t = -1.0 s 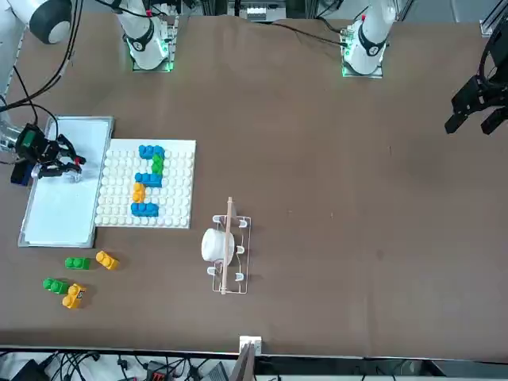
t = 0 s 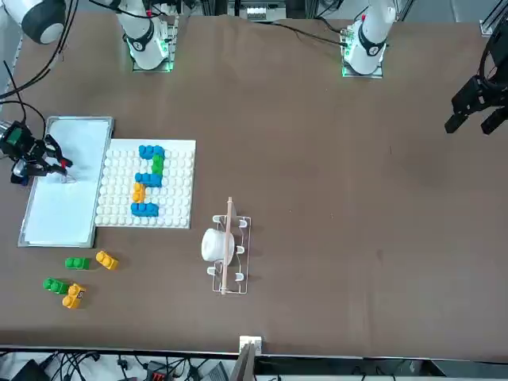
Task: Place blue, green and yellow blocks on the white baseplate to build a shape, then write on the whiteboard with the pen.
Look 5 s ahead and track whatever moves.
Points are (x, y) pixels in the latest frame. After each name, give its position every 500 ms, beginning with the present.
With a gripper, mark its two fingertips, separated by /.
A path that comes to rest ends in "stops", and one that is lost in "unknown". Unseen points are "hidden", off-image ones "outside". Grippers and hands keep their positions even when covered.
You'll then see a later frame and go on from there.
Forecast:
white pen with red cap: (63, 171) (63, 173) (68, 178) (75, 184) (68, 183) (58, 188) (60, 206) (64, 217) (67, 221) (69, 220) (71, 222)
left gripper: (71, 164)/(65, 172) (72, 166)/(66, 174) (77, 171)/(72, 179) (84, 175)/(79, 185) (78, 174)/(72, 183) (69, 180)/(63, 190) (73, 198)/(68, 208) (78, 210)/(74, 221) (81, 217)/(78, 227) (84, 217)/(80, 227) (87, 219)/(83, 229)

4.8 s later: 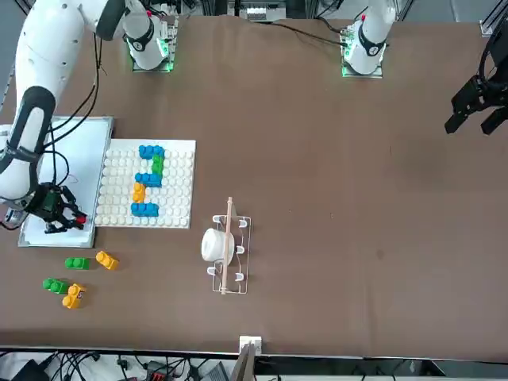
white pen with red cap: (70, 220) (72, 224) (82, 229) (82, 229) (83, 227) stops
left gripper: (86, 217)/(82, 227) (89, 221)/(85, 232) (89, 217)/(83, 237) (85, 215)/(80, 240) (69, 207)/(71, 235) (43, 196)/(55, 219) (43, 196)/(57, 217) (37, 196)/(53, 215) (34, 194)/(50, 204) (27, 172)/(49, 179) (19, 151)/(54, 153)

